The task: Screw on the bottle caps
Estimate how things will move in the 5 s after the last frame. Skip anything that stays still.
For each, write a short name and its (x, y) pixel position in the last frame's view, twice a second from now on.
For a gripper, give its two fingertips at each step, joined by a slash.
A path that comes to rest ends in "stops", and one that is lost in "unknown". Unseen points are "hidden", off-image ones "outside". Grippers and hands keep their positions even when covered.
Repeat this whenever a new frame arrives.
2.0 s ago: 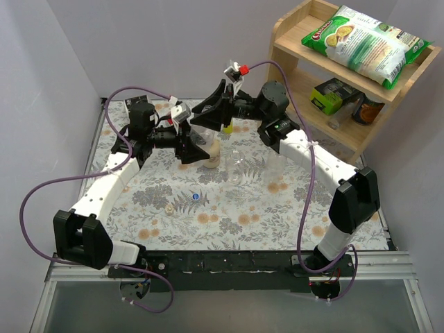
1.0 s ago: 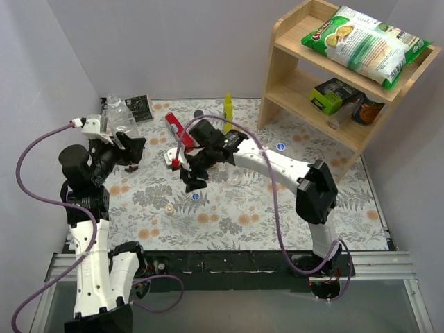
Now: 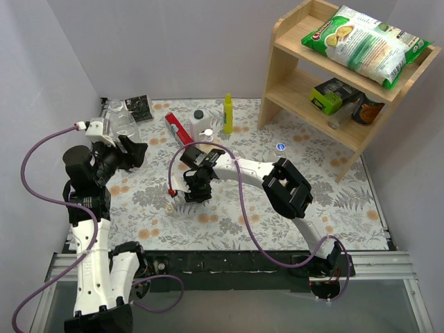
clear plastic bottle: (125, 130) (129, 132) (135, 137) (179, 175) (190, 178) (198, 180) (197, 177) (195, 174) (194, 172) (195, 173) (198, 173)
blue and white bottle cap: hidden hidden hidden (217, 139) (213, 153) (210, 164) (208, 160) (205, 157) hidden hidden (208, 154)
robot's left gripper: (131, 143)/(146, 143) (135, 145)/(149, 146) (140, 150)/(154, 152) (179, 182)/(186, 193) (199, 187)/(202, 201) (198, 182)/(203, 196) (196, 177)/(202, 190) (193, 178)/(200, 189) (192, 178)/(200, 188) (195, 179)/(203, 190) (200, 180)/(206, 192)
robot's right gripper: (199, 203)/(195, 194) (199, 204)/(195, 194) (198, 204)/(196, 197) (216, 147)/(214, 137) (212, 168)/(209, 159) (211, 170)/(207, 162) (210, 167)/(206, 159) (204, 162)/(205, 155) (202, 165)/(204, 156) (218, 167)/(223, 148) (206, 156)/(204, 131)

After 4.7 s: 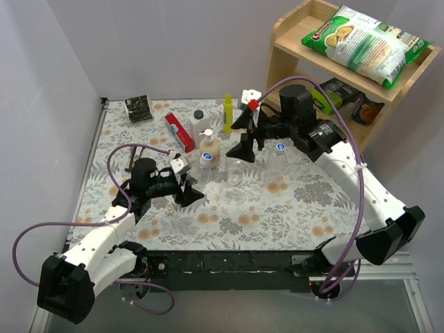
clear plastic bottle: (198, 175) (199, 171) (199, 169) (200, 165) (199, 163) (199, 162) (196, 158) stops
blue and white bottle cap: (206, 157) (209, 152) (210, 150) (210, 147) (210, 145) (208, 144) (203, 139) (204, 140) (206, 140) (202, 136) (202, 138)
robot's left gripper: (198, 183)/(204, 194) (201, 179)/(206, 191) (202, 177)/(207, 189) (203, 174)/(208, 186) (202, 174)/(208, 185) (201, 174)/(207, 184) (198, 168)/(205, 179) (199, 170)/(205, 181) (200, 170)/(206, 181) (201, 170)/(206, 180) (197, 169)/(203, 179)
robot's right gripper: (225, 154)/(230, 129) (205, 162)/(202, 137) (200, 170)/(195, 144) (200, 174)/(196, 146) (202, 173)/(199, 145) (205, 172)/(204, 145) (215, 177)/(216, 151) (200, 152)/(201, 126) (194, 165)/(192, 139) (202, 166)/(203, 139) (209, 163)/(213, 137)

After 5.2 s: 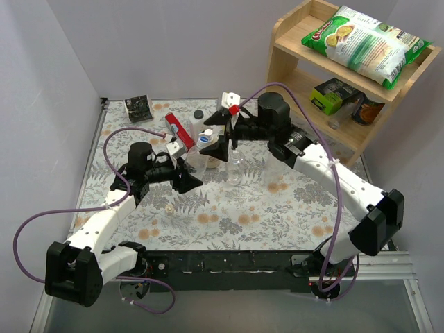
clear plastic bottle: (196, 158) (196, 156) (200, 157) (202, 157) (201, 167) (202, 171) (202, 169) (199, 162) (195, 156) (196, 154) (201, 158)
blue and white bottle cap: (203, 139) (205, 138) (213, 140) (215, 141) (217, 155) (219, 162) (219, 160) (214, 151) (208, 142) stops
robot's left gripper: (197, 172)/(203, 182) (198, 169)/(204, 179) (203, 169)/(207, 180) (198, 163)/(204, 173) (191, 171)/(195, 184) (191, 173)/(194, 187) (193, 173)/(195, 187) (193, 173)/(196, 187) (189, 159)/(196, 171) (192, 163)/(199, 174) (203, 166)/(208, 179)
robot's right gripper: (199, 151)/(203, 125) (189, 164)/(188, 139) (200, 167)/(202, 140) (209, 154)/(213, 129) (229, 153)/(226, 134) (230, 177)/(221, 159) (224, 171)/(217, 156) (222, 169)/(218, 161) (205, 143)/(204, 138) (222, 142)/(220, 127) (214, 146)/(206, 127)

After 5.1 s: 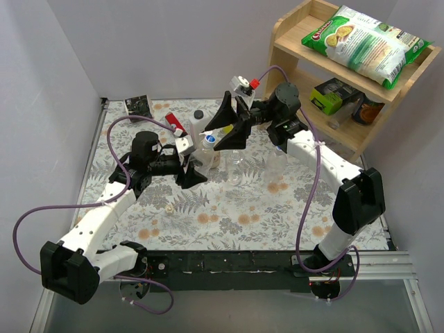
clear plastic bottle: (202, 158) (199, 152) (197, 146) (196, 143) (201, 156) (201, 156) (199, 154) (195, 139) (199, 151) (199, 154) (196, 151)
blue and white bottle cap: (210, 139) (206, 132) (203, 124) (201, 121) (208, 136) (208, 135) (205, 131) (199, 116) (205, 131) (206, 133) (202, 130)
robot's left gripper: (203, 166)/(208, 178) (204, 166)/(208, 179) (202, 164)/(208, 174) (196, 153)/(205, 162) (202, 165)/(207, 176) (203, 164)/(207, 176) (201, 163)/(207, 174) (195, 146)/(204, 155) (200, 161)/(205, 172) stops
robot's right gripper: (214, 147)/(205, 129) (208, 143)/(204, 135) (202, 134)/(201, 128) (200, 122)/(208, 110) (211, 141)/(207, 123) (208, 140)/(205, 129) (202, 131)/(202, 129) (197, 121)/(207, 113) (211, 138)/(208, 121) (208, 140)/(205, 127) (203, 136)/(203, 131)

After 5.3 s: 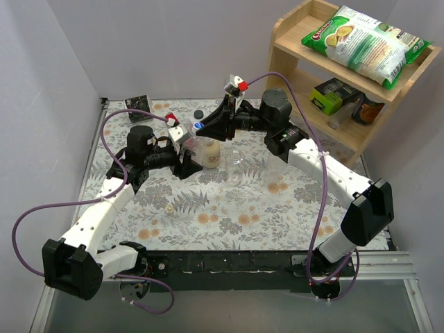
clear plastic bottle: (194, 148) (194, 148) (192, 154) (190, 157) (188, 157) (190, 154) (188, 146) (154, 164) (151, 166) (157, 165) (155, 164)
blue and white bottle cap: (198, 126) (198, 124) (192, 131) (188, 134) (184, 136) (190, 134) (186, 122) hidden hidden hidden hidden
clear round plastic bottle: (235, 168) (235, 168) (235, 168) (235, 168) (235, 168) (235, 168) (235, 168) (235, 168) (219, 164) (211, 156) (207, 152)
robot's left gripper: (197, 156)/(203, 167) (177, 152)/(195, 169) (147, 177)/(169, 189) (148, 179)/(170, 190) (149, 179)/(171, 191) (153, 178)/(174, 190) (158, 177)/(178, 190) (158, 177)/(178, 190) (181, 161)/(195, 178) (199, 159)/(210, 176) (208, 160)/(214, 173)
robot's right gripper: (196, 130)/(197, 125) (196, 128)/(198, 123) (191, 135)/(192, 131) (187, 138)/(189, 133) (186, 145)/(189, 135) (198, 149)/(203, 134) (226, 153)/(233, 138) (230, 156)/(232, 150) (221, 147)/(222, 142) (213, 133)/(214, 129) (206, 134)/(206, 130)

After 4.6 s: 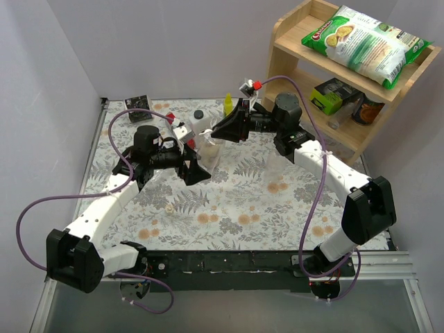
clear plastic bottle: (158, 165) (154, 164) (149, 164) (153, 161) stops
clear round plastic bottle: (209, 154) (206, 151) (172, 134) (125, 133) (129, 144) (136, 147) (151, 149) (176, 162) (200, 178) (203, 178) (204, 180)
cream bottle cap: (169, 209) (169, 209) (169, 209) (169, 209) (169, 209) hidden hidden (212, 147) (215, 144) (205, 157) (201, 160)
robot's left gripper: (202, 158)/(212, 175) (209, 162)/(213, 172) (175, 147)/(185, 155) (128, 145)/(144, 147) (131, 155)/(146, 156) (139, 157)/(154, 160) (144, 156)/(158, 161) (180, 168)/(187, 181) (208, 174)/(213, 191) (211, 174)/(217, 190) (211, 178)/(217, 194)
robot's right gripper: (211, 133)/(212, 129) (206, 135)/(206, 130) (214, 137)/(215, 119) (185, 196)/(180, 180) (175, 212)/(171, 196) (171, 221)/(167, 206) (173, 216)/(171, 208) (223, 131)/(223, 122) (216, 151)/(214, 142) (203, 166)/(201, 157) (201, 168)/(199, 159)

